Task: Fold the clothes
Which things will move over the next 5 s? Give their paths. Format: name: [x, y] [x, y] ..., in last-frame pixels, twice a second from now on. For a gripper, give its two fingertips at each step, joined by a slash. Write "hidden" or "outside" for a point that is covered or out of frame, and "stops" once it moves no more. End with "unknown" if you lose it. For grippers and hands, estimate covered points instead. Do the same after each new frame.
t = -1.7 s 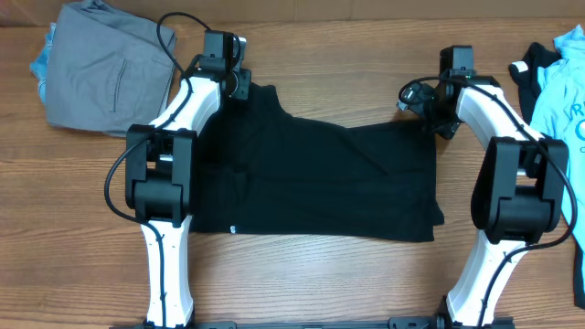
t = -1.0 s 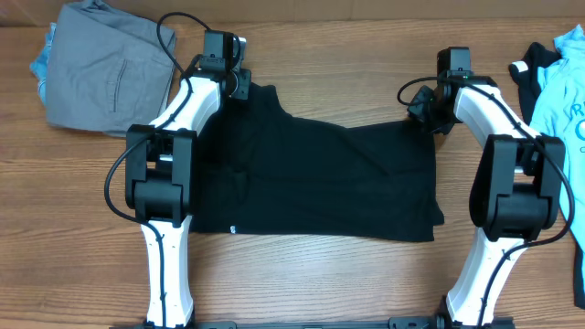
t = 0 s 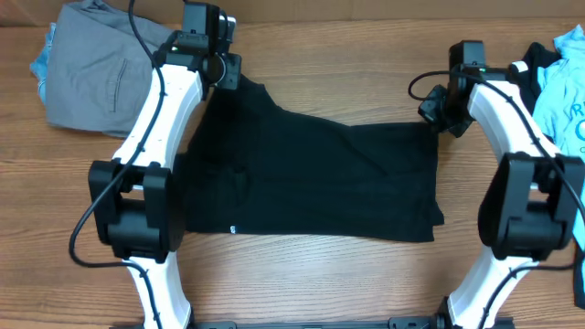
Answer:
black garment: [303, 175] [302, 182] [300, 190] [300, 194] stops
robot's left gripper: [223, 70]/[223, 70] [214, 96]/[214, 96] [207, 142]/[207, 142] [207, 173]/[207, 173] [203, 200]/[203, 200] [179, 203]/[191, 203] [214, 174]/[230, 172] [244, 170]/[267, 174] [230, 186]/[253, 190] [246, 201]/[247, 201] [237, 222]/[256, 226]
robot's right gripper: [434, 122]/[434, 122] [440, 129]/[440, 129] [439, 159]/[439, 159] [439, 171]/[439, 171] [433, 190]/[433, 190] [434, 186]/[462, 197] [407, 167]/[447, 184] [398, 187]/[436, 203] [397, 194]/[435, 211] stops

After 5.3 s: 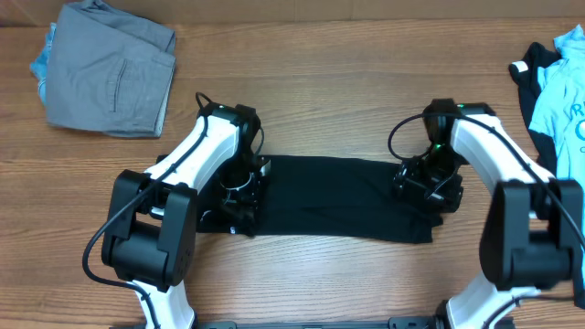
black garment: [296, 196] [296, 196] [290, 194] [284, 192] [274, 188] [266, 186] [266, 186] [266, 186] [267, 187] [268, 187] [278, 183]
robot's left gripper: [243, 216]/[255, 218] [247, 209]/[247, 209] [229, 210]/[229, 210] [210, 206]/[210, 206] [193, 207]/[193, 207] [172, 198]/[191, 187] [155, 198]/[194, 177] [165, 204]/[202, 182] stops
robot's right gripper: [400, 197]/[437, 212] [398, 193]/[404, 195] [409, 199]/[412, 201] [410, 201]/[411, 201] [417, 170]/[417, 170] [419, 141]/[449, 161] [466, 147]/[500, 178] [411, 177]/[439, 201] [379, 187]/[402, 205] [394, 204]/[394, 205] [417, 186]/[418, 186]

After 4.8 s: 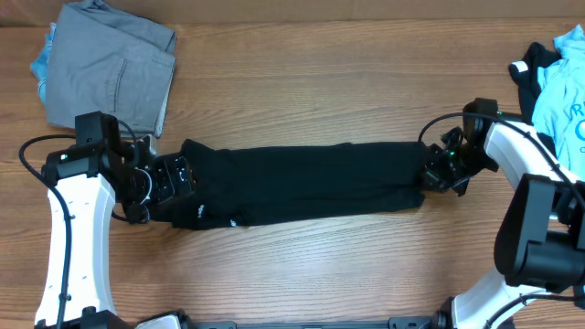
black garment: [282, 183] [272, 183] [261, 184] [260, 184] [257, 184] stops
robot's right gripper: [416, 187]/[417, 187] [407, 179]/[407, 180] [357, 181]/[358, 181] [347, 178]/[347, 178] [336, 180]/[336, 180] [312, 185]/[312, 185] [286, 186]/[319, 186] [322, 168]/[359, 174] [320, 178]/[346, 181] [315, 175]/[337, 177] [312, 166]/[312, 166]

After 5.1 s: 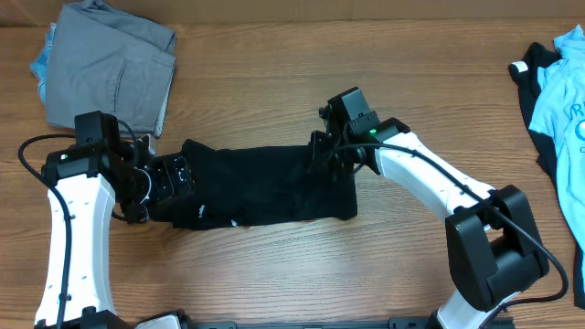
black garment: [252, 185] [252, 185] [252, 185] [252, 185] [252, 185] [252, 185] [253, 185] [253, 185] [255, 185] [260, 183] [265, 180]
robot's left gripper: [161, 206]/[199, 184] [161, 206]/[199, 184] [161, 206]/[199, 184] [161, 207]/[199, 185] [158, 198]/[197, 177] [124, 183]/[162, 160] [133, 182]/[167, 164] [148, 190]/[176, 174] [162, 196]/[186, 181] [184, 188]/[208, 175] [212, 178]/[213, 178]
robot's right gripper: [305, 160]/[305, 160] [257, 156]/[290, 161] [302, 157]/[313, 160] [284, 187]/[288, 189] [297, 178]/[314, 183] [298, 173]/[339, 178] [311, 185]/[353, 184] [314, 198]/[354, 196] stops

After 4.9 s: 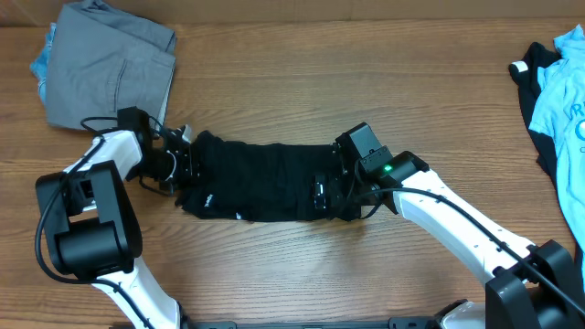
black garment: [268, 180] [256, 181] [268, 178] [286, 179] [296, 182] stops
robot's left gripper: [210, 178]/[213, 177] [193, 177]/[193, 177] [206, 155]/[206, 154] [273, 157]/[273, 157] [292, 161]/[304, 162] [319, 166]/[329, 168] [205, 146]/[248, 137] [200, 170]/[244, 160] stops
robot's right gripper: [313, 196]/[353, 194] [313, 196]/[353, 193] [312, 194]/[352, 191] [315, 188]/[354, 187] [333, 178]/[371, 186] [363, 151]/[400, 167] [344, 146]/[376, 160] [316, 177]/[339, 186] [342, 188]/[342, 188] [352, 199]/[377, 206] [347, 178]/[383, 186]

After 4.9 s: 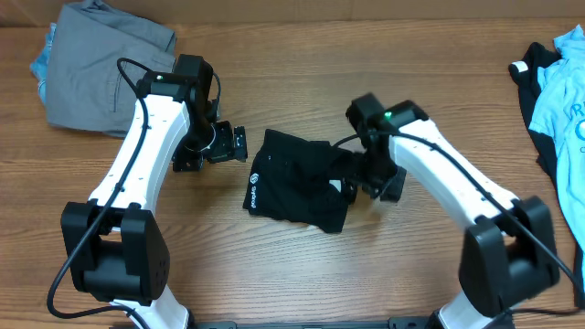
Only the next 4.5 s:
robot's left gripper: [200, 168]/[243, 158] [200, 167]/[243, 157] [200, 166]/[243, 156] [200, 166]/[243, 156] [200, 166]/[243, 156] [200, 166]/[243, 156] [200, 165]/[243, 155] [200, 165]/[243, 156] [237, 164]/[272, 162] [300, 197]/[312, 199]
robot's right gripper: [354, 189]/[383, 197] [328, 184]/[362, 177] [312, 202]/[340, 189] [325, 209]/[326, 208] [345, 223]/[352, 222] [345, 210]/[388, 213] [308, 182]/[315, 181] [321, 196]/[328, 196] [351, 196]/[352, 196] [337, 167]/[342, 167]

